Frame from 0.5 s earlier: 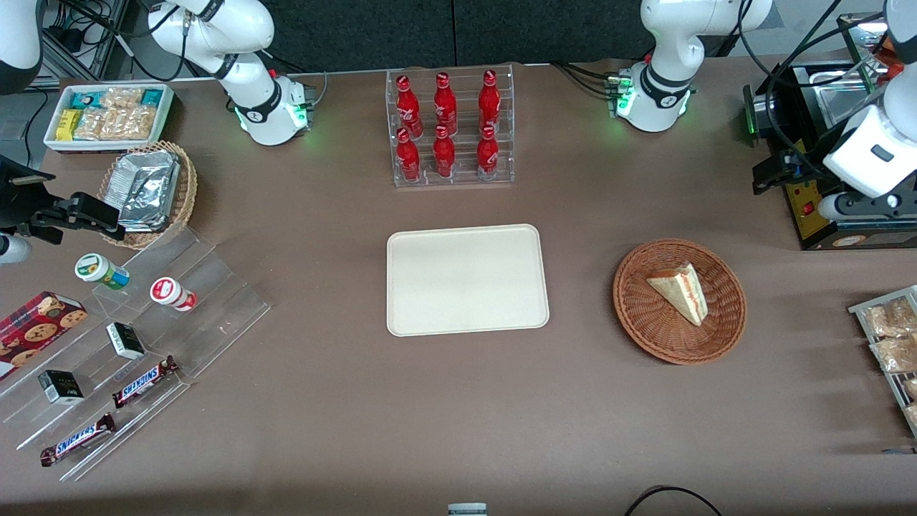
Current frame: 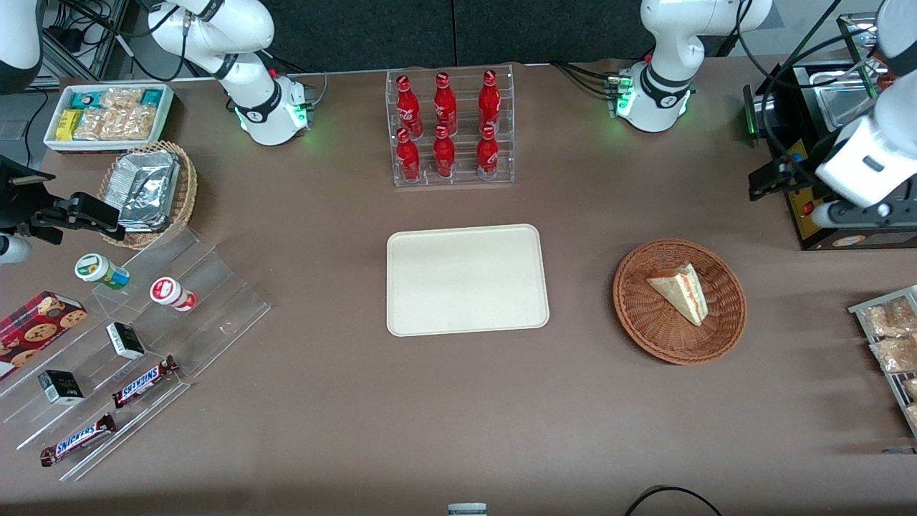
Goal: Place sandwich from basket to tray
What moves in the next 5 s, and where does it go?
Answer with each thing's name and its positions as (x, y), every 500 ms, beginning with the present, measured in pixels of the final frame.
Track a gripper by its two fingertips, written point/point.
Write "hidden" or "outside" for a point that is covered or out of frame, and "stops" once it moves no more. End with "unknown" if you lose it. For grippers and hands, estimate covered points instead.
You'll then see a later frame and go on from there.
triangular sandwich: (682, 291) (682, 291) (682, 291) (682, 291) (682, 291) (682, 291) (682, 291) (685, 293) (628, 298) (541, 302) (493, 292)
gripper: (753, 196)/(811, 194) (722, 231)/(772, 228) (699, 261)/(741, 249) (687, 289)/(718, 265) (678, 288)/(707, 264) (670, 294)/(698, 270) (671, 284)/(686, 271) (680, 281)/(688, 274) (621, 277)/(628, 274) (536, 278)/(543, 276) (491, 271)/(498, 271)

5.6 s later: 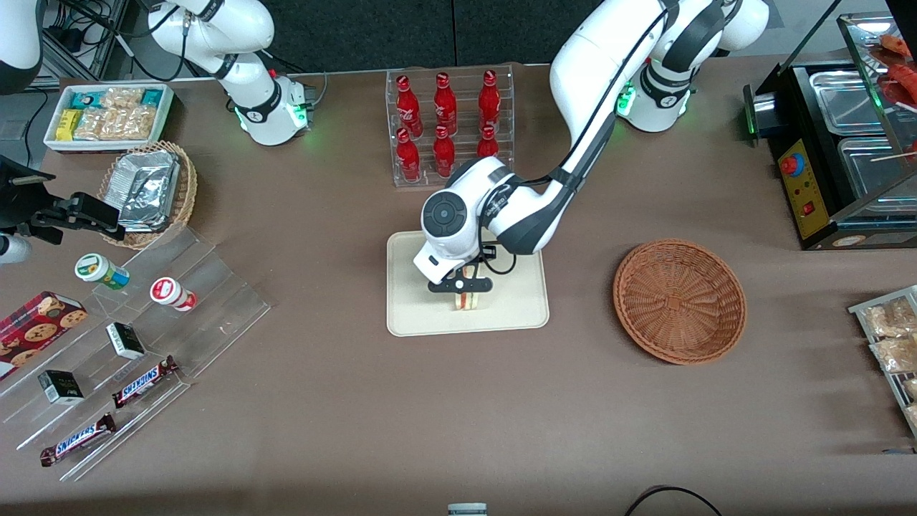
gripper: (466, 263)/(472, 262) (465, 262)/(471, 261) (457, 262)/(470, 261) (444, 264)/(481, 260) (452, 262)/(492, 257) (489, 284)/(532, 275) (544, 294)/(589, 288) (610, 295)/(657, 291) (678, 270)/(724, 269) (708, 249)/(761, 250) (746, 214)/(802, 212)

